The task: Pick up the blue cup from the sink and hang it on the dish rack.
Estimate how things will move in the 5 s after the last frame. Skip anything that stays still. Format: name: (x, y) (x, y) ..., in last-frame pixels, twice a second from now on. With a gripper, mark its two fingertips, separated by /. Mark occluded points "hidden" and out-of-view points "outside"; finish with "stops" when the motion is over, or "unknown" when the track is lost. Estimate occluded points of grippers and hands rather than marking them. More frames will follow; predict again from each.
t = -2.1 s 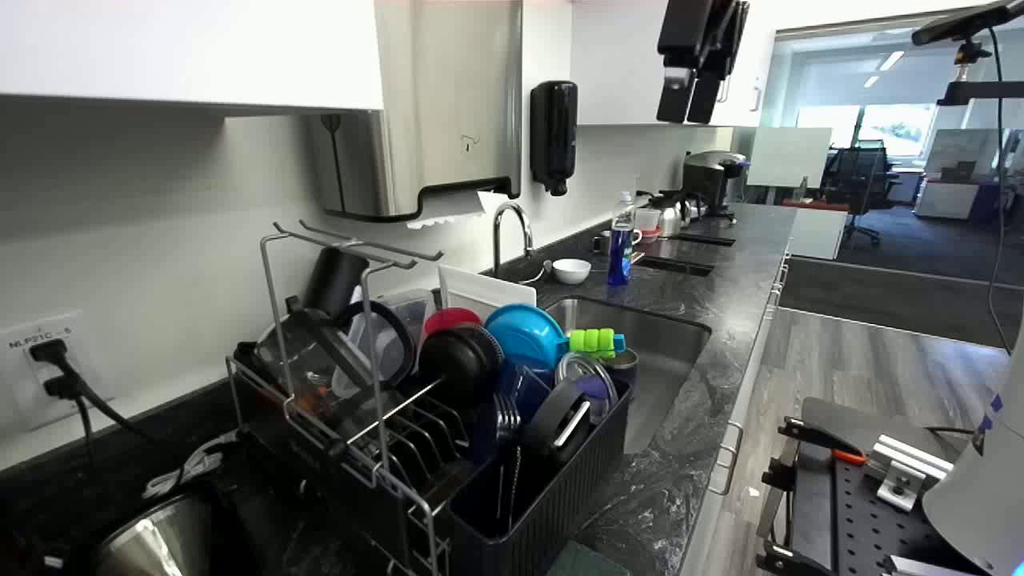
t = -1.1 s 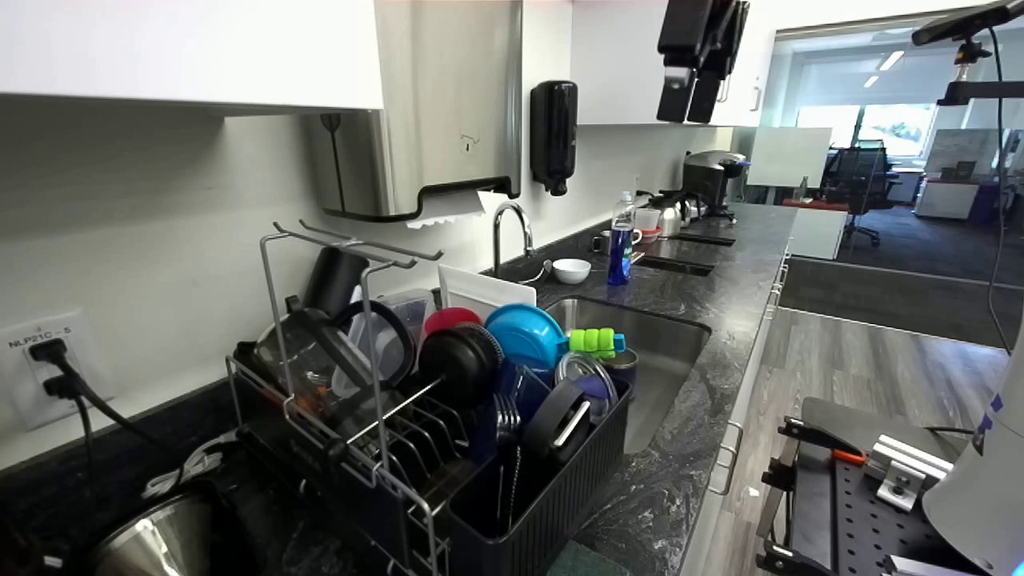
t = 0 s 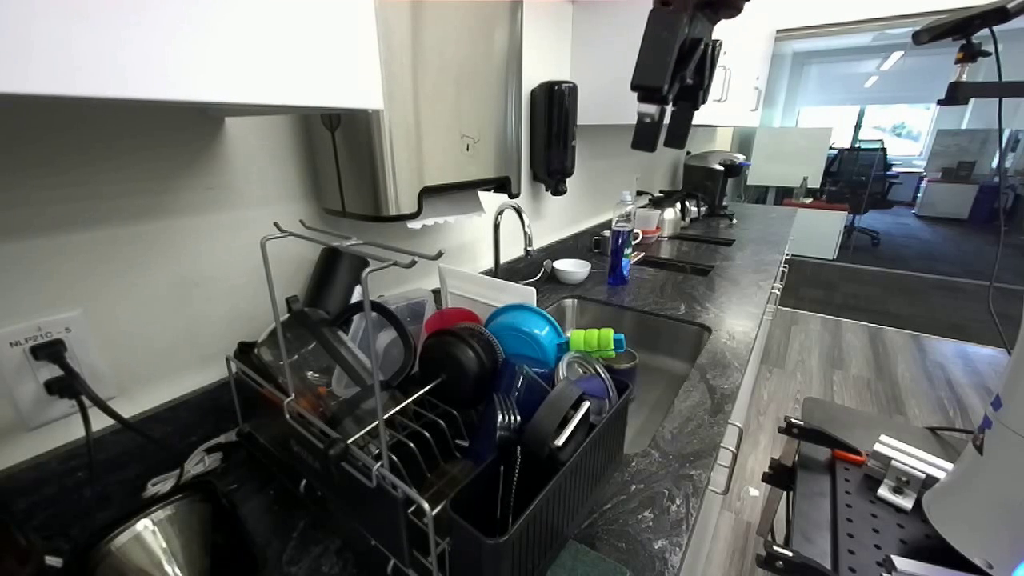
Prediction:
gripper: (673, 147)/(646, 149) (657, 175)/(632, 179) (655, 214)/(631, 223) (650, 226)/(626, 237) (649, 228)/(625, 240) (633, 251)/(609, 261) (632, 271)/(613, 281) (636, 292)/(620, 303) (635, 305)/(620, 319) stops

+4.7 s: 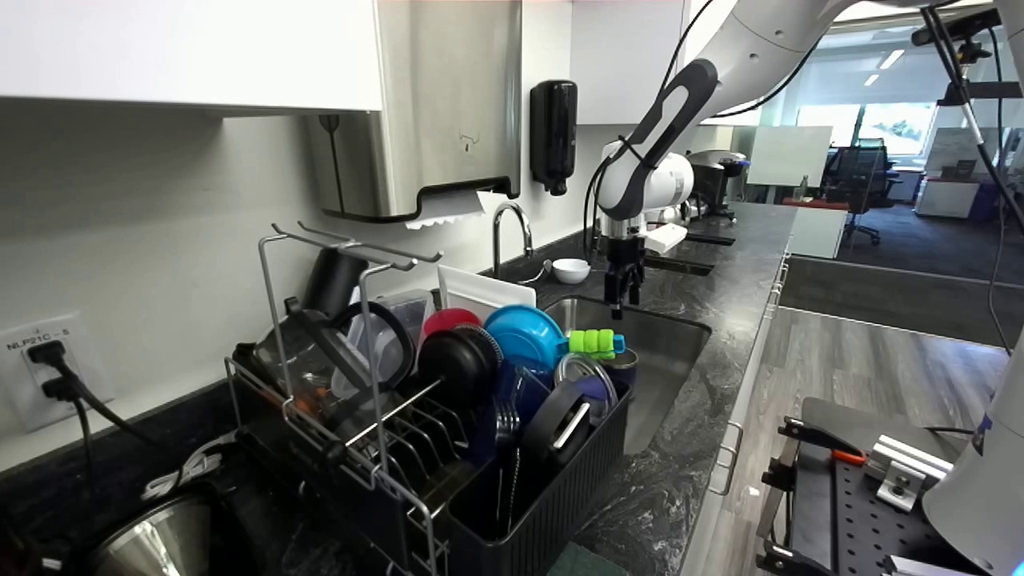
gripper: (635, 305)/(619, 318) (629, 315)/(613, 329) (630, 326)/(613, 340) (630, 346)/(616, 361) (623, 354)/(611, 369) (617, 357)/(607, 373) (618, 360)/(613, 378) (619, 359)/(617, 377) (617, 363)/(616, 381) (617, 370)/(616, 385) (615, 376)/(615, 380)

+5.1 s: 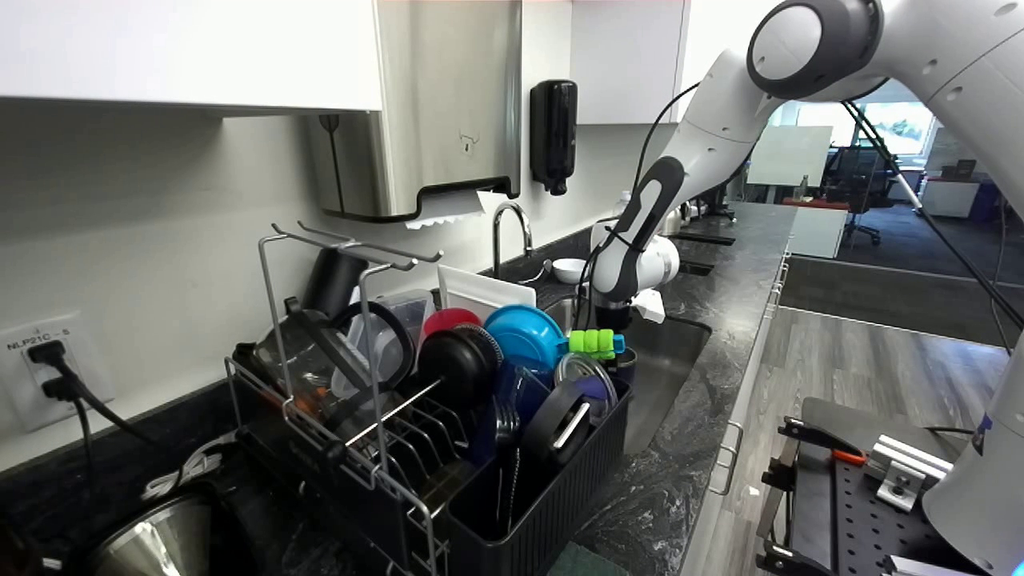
dark blue cup with handle: (616, 371) (608, 351) (608, 328) (624, 317) (631, 310) (633, 304) (632, 301) (629, 303) (629, 304) (629, 304) (626, 286)
gripper: (614, 375)/(614, 379) (609, 353)/(608, 355) (611, 327)/(611, 328) (635, 314)/(636, 314) (653, 302)/(656, 301) (652, 294)/(655, 294) (653, 292)/(656, 291) (649, 293)/(652, 292) (649, 294)/(652, 293) (649, 294)/(652, 293) (649, 281)/(652, 280)

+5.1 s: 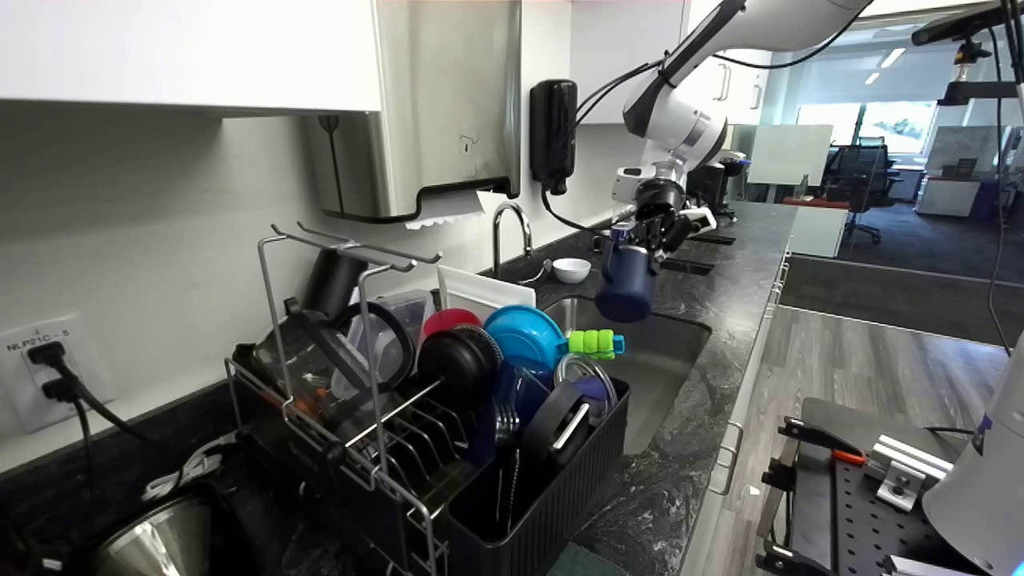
dark blue cup with handle: (626, 283) (621, 232) (608, 216) (595, 202) (582, 196) (573, 212) (591, 230) (587, 250) (567, 273) (547, 296) (539, 295)
gripper: (648, 276)/(652, 275) (651, 229)/(655, 228) (651, 199)/(655, 198) (647, 192)/(652, 192) (610, 189)/(615, 188) (612, 207)/(617, 206) (635, 220)/(641, 219) (647, 244)/(654, 243) (613, 269)/(620, 267) (598, 286)/(605, 285) (602, 295)/(609, 294)

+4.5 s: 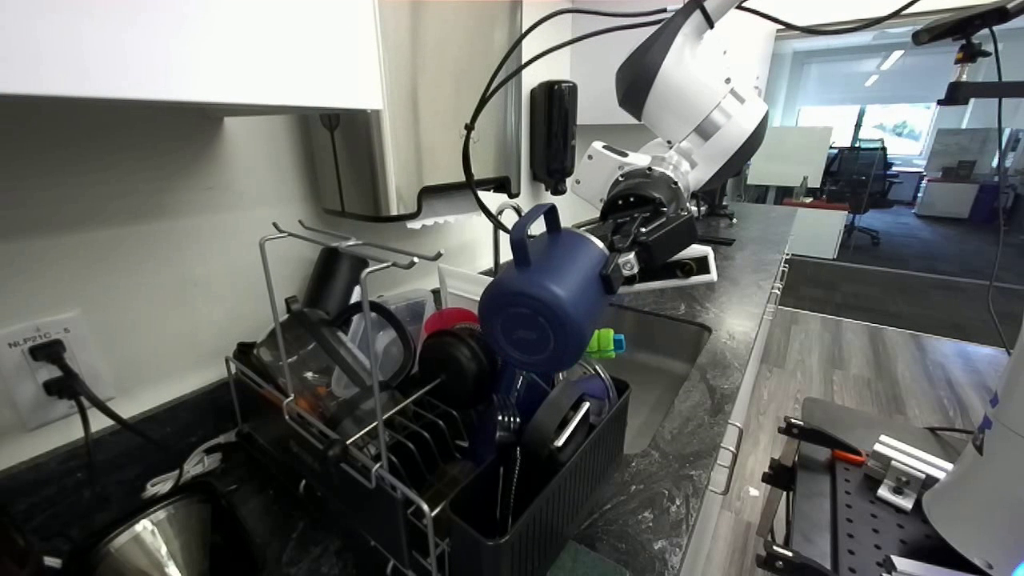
dark blue cup with handle: (546, 298) (539, 295) (533, 293) (533, 293) (533, 293) (522, 301) (506, 312) (493, 322) (480, 332) (468, 327) (461, 323)
gripper: (598, 287)/(605, 286) (601, 295)/(609, 294) (588, 278)/(596, 276) (588, 277)/(595, 276) (588, 277)/(595, 276) (596, 289)/(604, 287) (585, 301)/(593, 300) (544, 306)/(552, 305) (532, 321)/(539, 320) (516, 306)/(522, 304) (508, 301)/(513, 299)

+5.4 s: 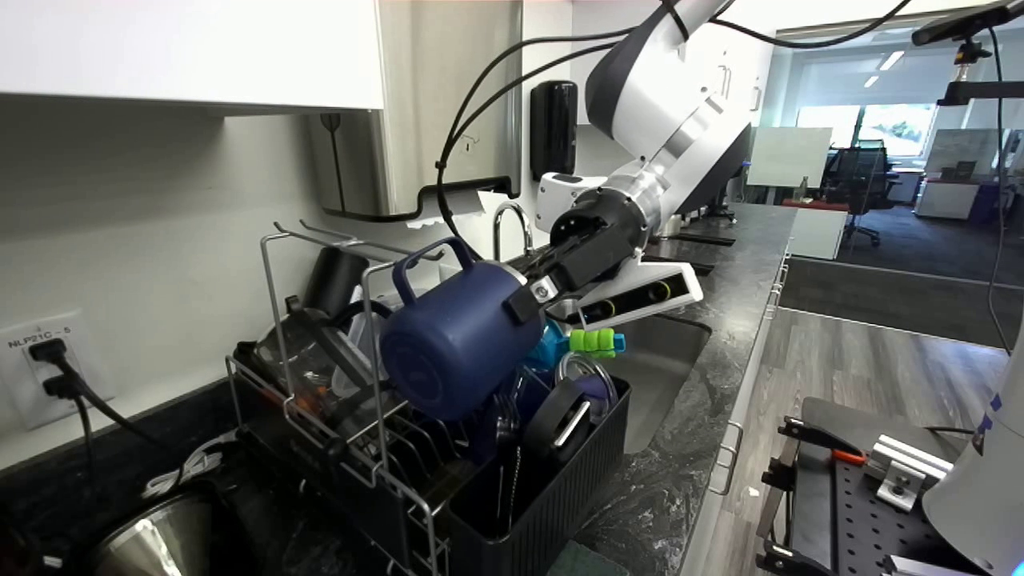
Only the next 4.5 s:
dark blue cup with handle: (461, 338) (456, 338) (447, 336) (445, 333) (446, 326) stops
gripper: (506, 318)/(511, 315) (502, 318)/(507, 316) (491, 315)/(497, 313) (487, 316)/(493, 313) (467, 313)/(508, 295) (473, 303)/(539, 274) (486, 295)/(550, 270) (498, 240)/(558, 220) (512, 190)/(566, 175) (524, 179)/(565, 175)

